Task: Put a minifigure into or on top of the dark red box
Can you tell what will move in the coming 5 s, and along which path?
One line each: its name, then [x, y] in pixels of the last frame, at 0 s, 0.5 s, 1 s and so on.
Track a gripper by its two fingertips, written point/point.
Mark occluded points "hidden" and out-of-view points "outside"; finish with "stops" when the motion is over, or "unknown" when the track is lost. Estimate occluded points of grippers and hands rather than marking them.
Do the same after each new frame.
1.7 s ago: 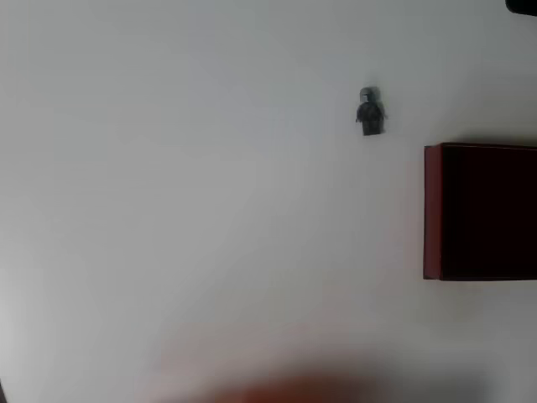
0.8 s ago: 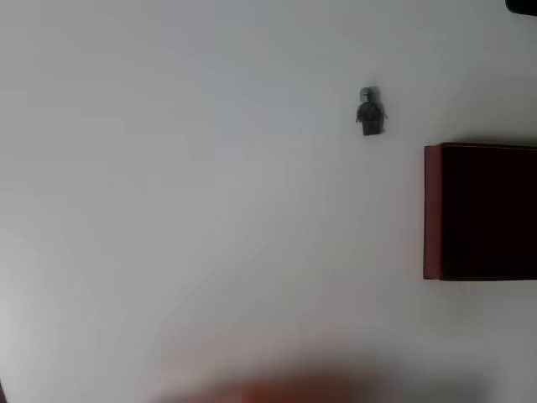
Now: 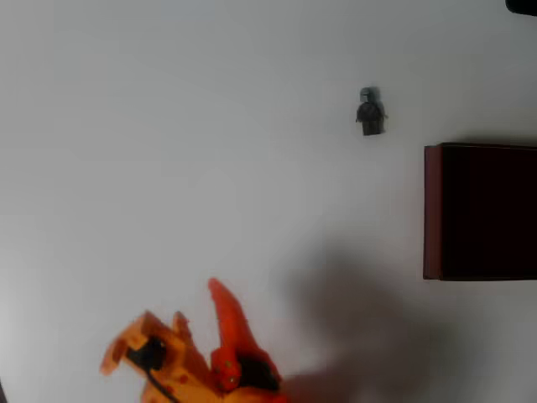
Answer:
gripper: [189, 305]/[217, 278] [288, 227]/[327, 210] [341, 175]/[383, 162] [349, 146]/[389, 136] [354, 144]/[392, 135] [356, 134]/[391, 126] [358, 133]/[390, 126] [357, 138]/[387, 132] [353, 159]/[382, 157] [355, 149]/[384, 148] [357, 141]/[385, 139]

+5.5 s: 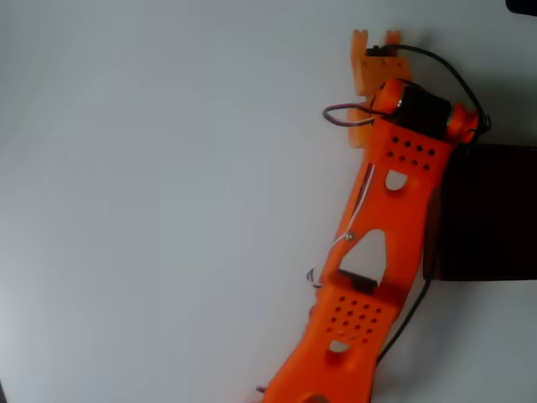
gripper: [359, 140]/[372, 139] [358, 140]/[367, 139] [415, 148]/[425, 146] [491, 220]/[501, 219] [501, 253]/[510, 253] [492, 251]/[513, 250] [387, 255]/[387, 255] [201, 269]/[201, 269] [180, 327]/[180, 327] [160, 339]/[160, 339] [155, 354]/[155, 354]

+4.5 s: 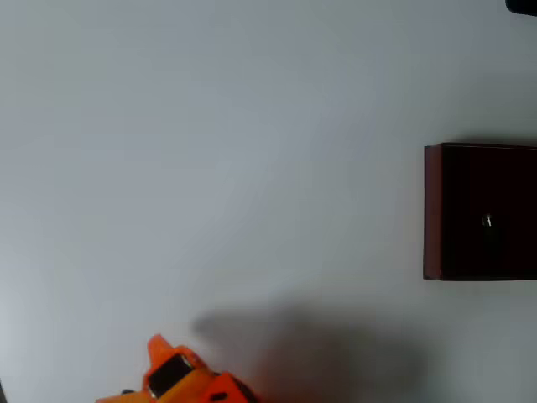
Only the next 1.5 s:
gripper: [160, 339]/[160, 339] [155, 354]/[155, 354] [153, 365]/[153, 365] unknown

